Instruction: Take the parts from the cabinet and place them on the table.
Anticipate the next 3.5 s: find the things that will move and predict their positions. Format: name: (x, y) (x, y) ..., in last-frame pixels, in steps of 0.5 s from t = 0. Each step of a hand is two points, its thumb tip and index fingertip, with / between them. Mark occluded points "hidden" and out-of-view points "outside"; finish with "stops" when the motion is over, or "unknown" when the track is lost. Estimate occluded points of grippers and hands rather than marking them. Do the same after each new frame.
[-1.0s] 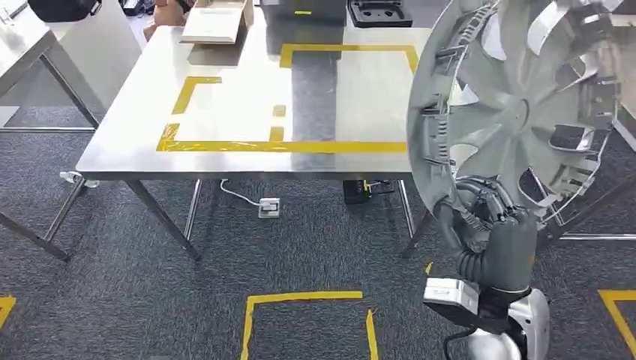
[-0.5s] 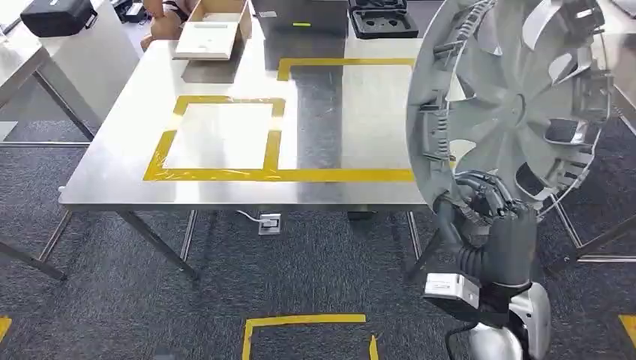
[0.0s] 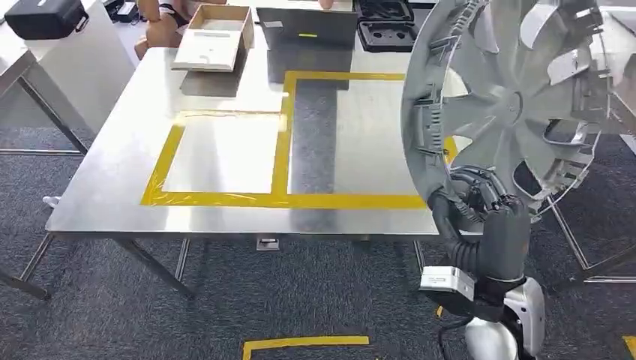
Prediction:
gray plastic hubcap: (505, 102) (478, 118) (458, 144) (453, 159) (431, 153) (379, 154) (370, 165) (374, 166)
right robot hand: (438, 186)/(452, 173) (426, 192)/(435, 179) (413, 197)/(420, 184) (410, 204)/(416, 191) (396, 201)/(400, 187) (362, 191)/(366, 157) (364, 198)/(370, 152) (345, 204)/(349, 157)

